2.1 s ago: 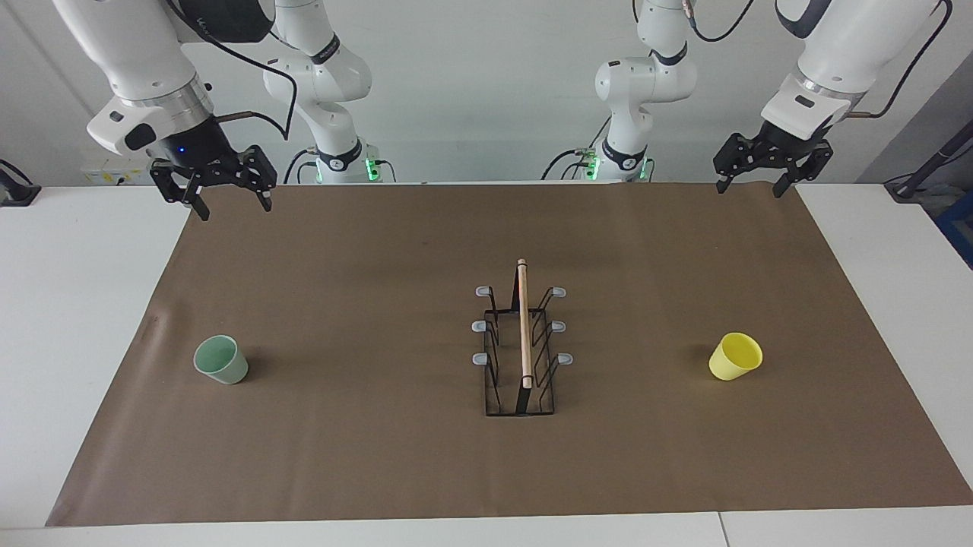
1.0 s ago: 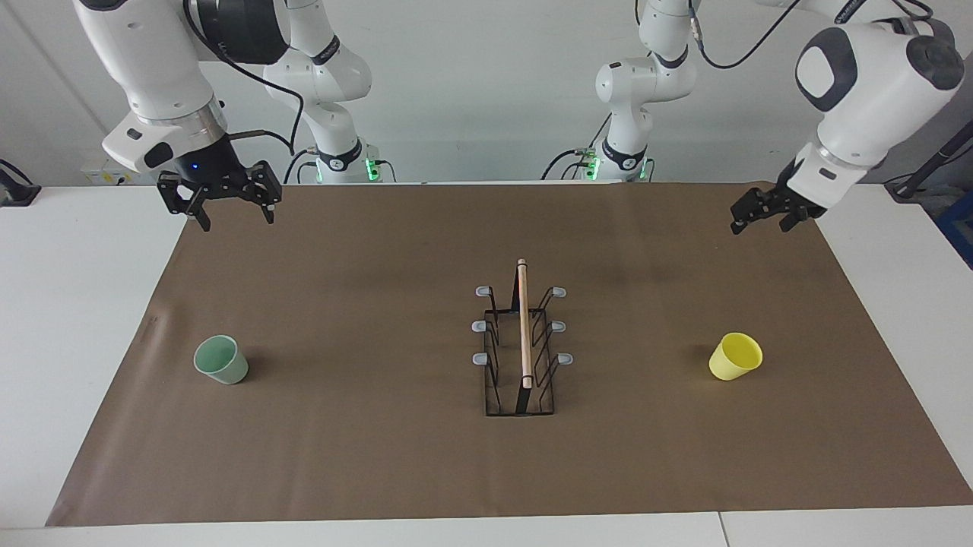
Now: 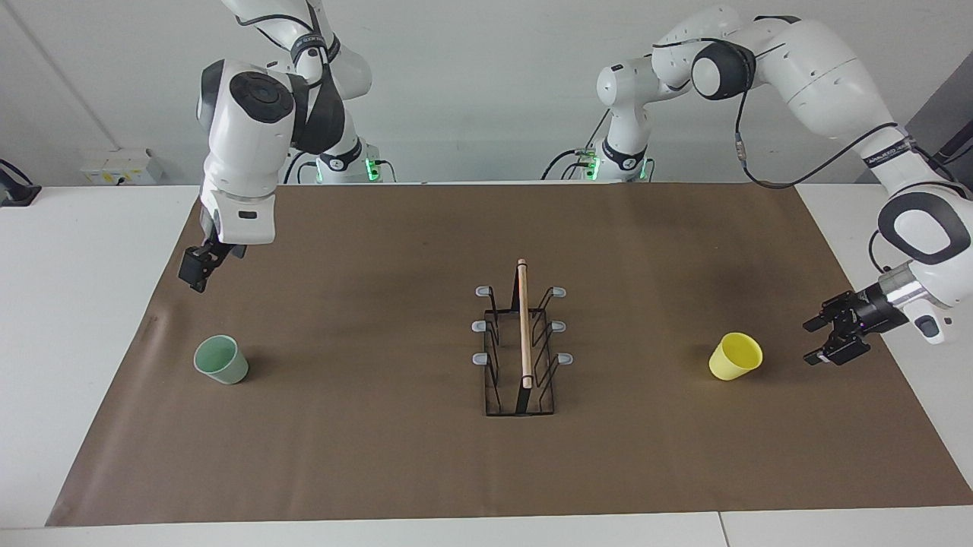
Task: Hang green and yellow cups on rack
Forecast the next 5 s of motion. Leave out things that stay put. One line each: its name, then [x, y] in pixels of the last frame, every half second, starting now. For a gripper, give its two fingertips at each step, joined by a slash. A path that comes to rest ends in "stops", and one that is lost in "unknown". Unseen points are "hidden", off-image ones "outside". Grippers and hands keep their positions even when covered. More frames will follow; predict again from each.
robot's left gripper: [809, 359]/[809, 329] [788, 361]/[764, 328] [779, 357]/[749, 323] [762, 362]/[733, 328] [756, 372]/[725, 339] [752, 377]/[720, 344] [749, 377]/[716, 345] [750, 378]/[714, 348] [748, 377]/[713, 349] stops
robot's right gripper: [196, 287]/[234, 256] [242, 322]/[252, 283] [266, 360]/[270, 321] [266, 378]/[267, 340] [260, 384]/[259, 348] [247, 385]/[246, 349] [239, 388]/[234, 353] [230, 391]/[224, 356] [215, 393]/[208, 361] stops

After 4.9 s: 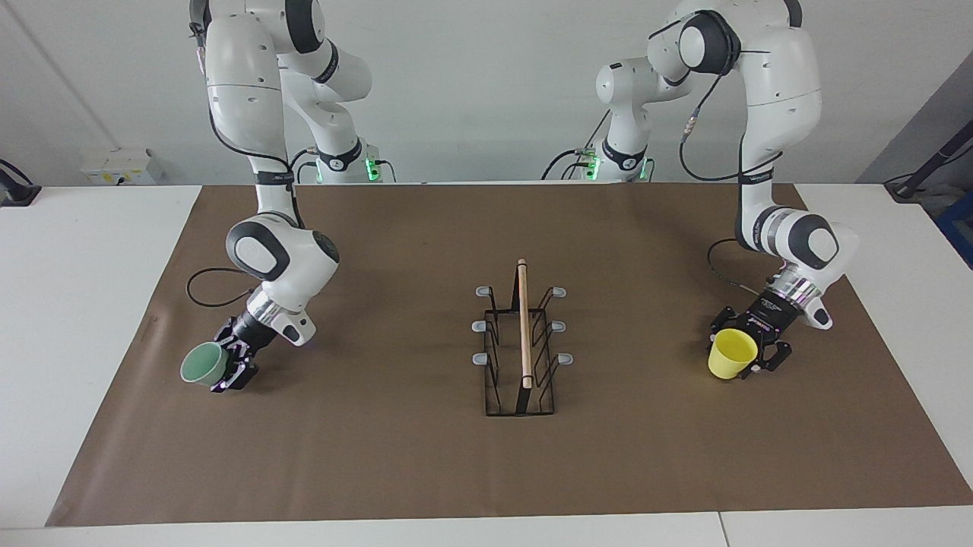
green cup: [208, 363] [228, 348] [287, 309] [321, 283] [322, 258] [329, 242] [376, 254] [461, 260] [479, 277] [486, 285] [486, 288]
yellow cup: [731, 354] [731, 354] [723, 354] [710, 347] [711, 336] [694, 327] [686, 314] [661, 293] [652, 282] [630, 275] [597, 272]
robot's left gripper: [743, 377]/[711, 354] [742, 378]/[714, 359] [734, 378]/[708, 360] [724, 372]/[704, 355] [726, 360]/[715, 344] [706, 353]/[702, 334] [696, 339]/[699, 318] [668, 315]/[677, 291] [659, 302]/[669, 277] [637, 294]/[653, 271] [592, 295]/[613, 274]
robot's right gripper: [214, 393]/[209, 369] [232, 375]/[236, 350] [286, 333]/[299, 307] [327, 306]/[346, 277] [331, 283]/[344, 247] [343, 266]/[353, 231] [388, 275]/[401, 240] [468, 280]/[484, 247] [485, 297]/[503, 268] [492, 305]/[509, 276] [491, 305]/[506, 279]

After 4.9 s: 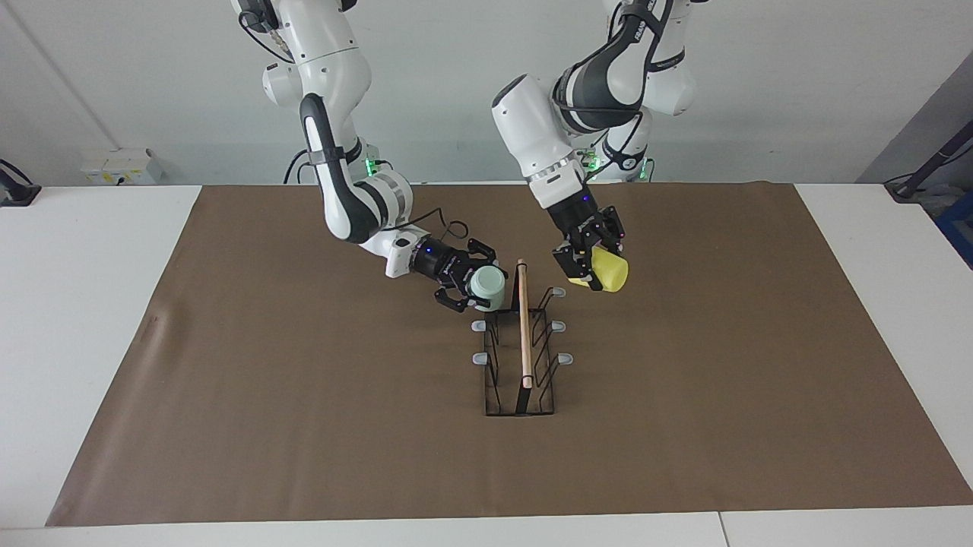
yellow cup: [602, 270] [582, 278] [580, 275] [585, 278] [584, 279] [589, 287] [579, 286] [565, 291] [553, 300] stops
robot's left gripper: [601, 290]/[622, 269] [581, 299]/[601, 278] [580, 296]/[600, 275] [585, 297]/[604, 276] [585, 299]/[604, 277] [595, 308]/[612, 285] [584, 309]/[602, 286] [569, 303]/[588, 281] [563, 303]/[587, 277] [562, 294]/[589, 265] [618, 281]/[643, 247]
robot's right gripper: [492, 305]/[508, 278] [489, 305]/[504, 279] [478, 312]/[501, 276] [452, 307]/[476, 275] [376, 329]/[397, 299] [335, 336]/[353, 306] [290, 338]/[306, 306] [260, 322]/[276, 282] [236, 268]/[261, 225] [240, 226]/[278, 186] [283, 168]/[332, 142]

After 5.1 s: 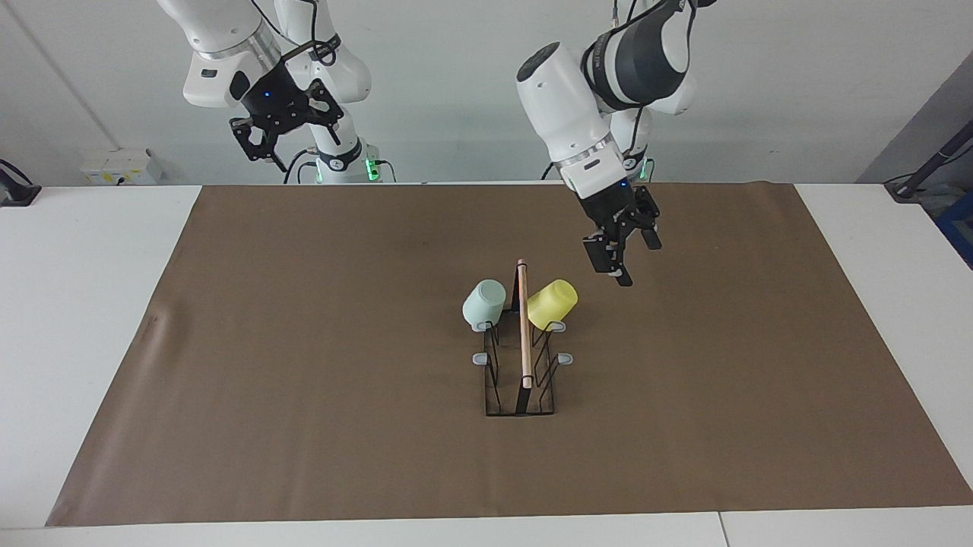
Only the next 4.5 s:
robot's left gripper: [631, 284]/[656, 250] [701, 288]/[727, 257] [764, 283]/[794, 257] [787, 274]/[822, 253] [763, 254]/[806, 243] [734, 201]/[785, 198] [735, 184]/[787, 181] [735, 184]/[786, 181] [726, 188]/[776, 186] [726, 188]/[777, 187]
robot's right gripper: [285, 168]/[335, 143] [272, 173]/[324, 155] [213, 202]/[270, 197] [226, 209]/[284, 205] [233, 216]/[291, 211] [222, 218]/[282, 214] stops

